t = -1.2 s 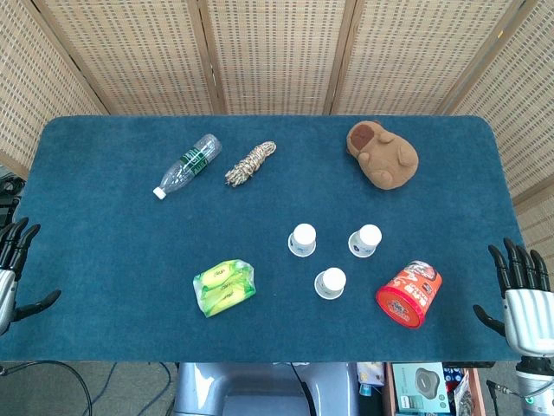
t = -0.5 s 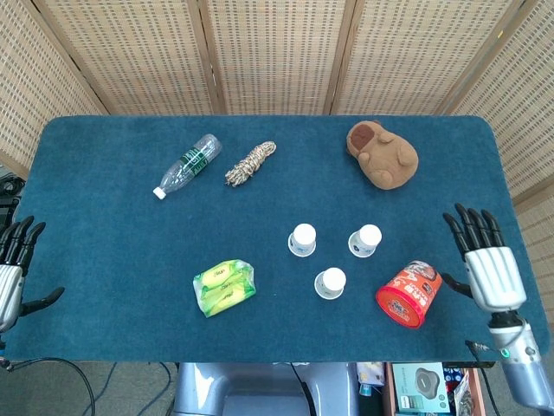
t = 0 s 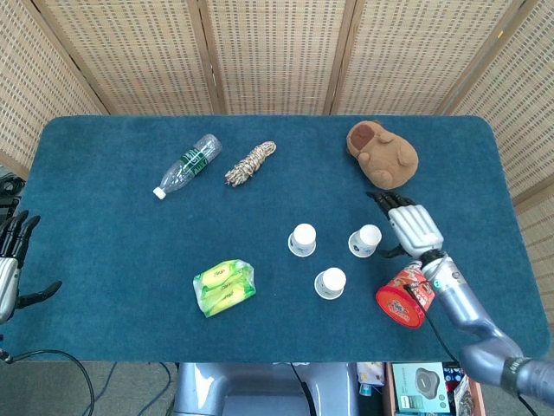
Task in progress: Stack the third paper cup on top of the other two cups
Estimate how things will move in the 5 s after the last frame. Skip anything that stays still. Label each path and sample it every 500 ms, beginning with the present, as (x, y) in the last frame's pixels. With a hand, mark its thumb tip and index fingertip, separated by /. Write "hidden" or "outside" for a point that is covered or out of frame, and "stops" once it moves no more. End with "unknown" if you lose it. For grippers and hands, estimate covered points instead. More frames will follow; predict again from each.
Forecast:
white paper cup: (364, 241) (364, 241) (364, 238) (336, 236) (325, 234) stops
white paper cup: (330, 283) (330, 283) (330, 283) (330, 283) (330, 283) (330, 283) (330, 283) (330, 283) (329, 283) (327, 275) (324, 247)
right robot hand: (382, 254)/(367, 193) (365, 251)/(351, 206) (364, 249)/(357, 222) (337, 248)/(329, 221) (327, 248)/(315, 216) (331, 258)/(308, 210) (328, 285)/(302, 234) (327, 303)/(302, 256) (328, 298)/(310, 264) (327, 285)/(316, 262) (325, 258)/(315, 233)

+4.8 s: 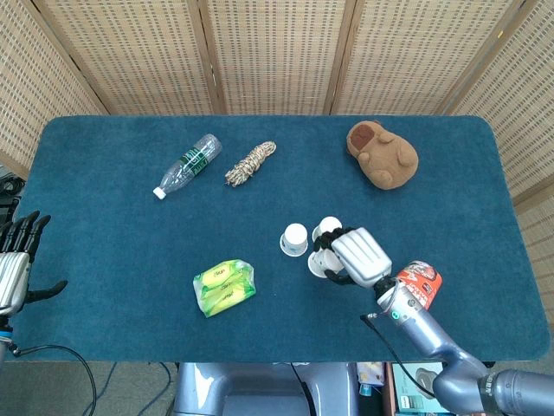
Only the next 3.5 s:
white paper cup: (325, 262) (323, 224) (319, 225) stops
right robot hand: (326, 273)/(316, 249) (322, 235)/(313, 210) (314, 235)/(306, 211) (313, 234)/(304, 211) (312, 235)/(302, 209) (315, 240)/(300, 203) (330, 250)/(310, 204) (406, 278)/(405, 219)

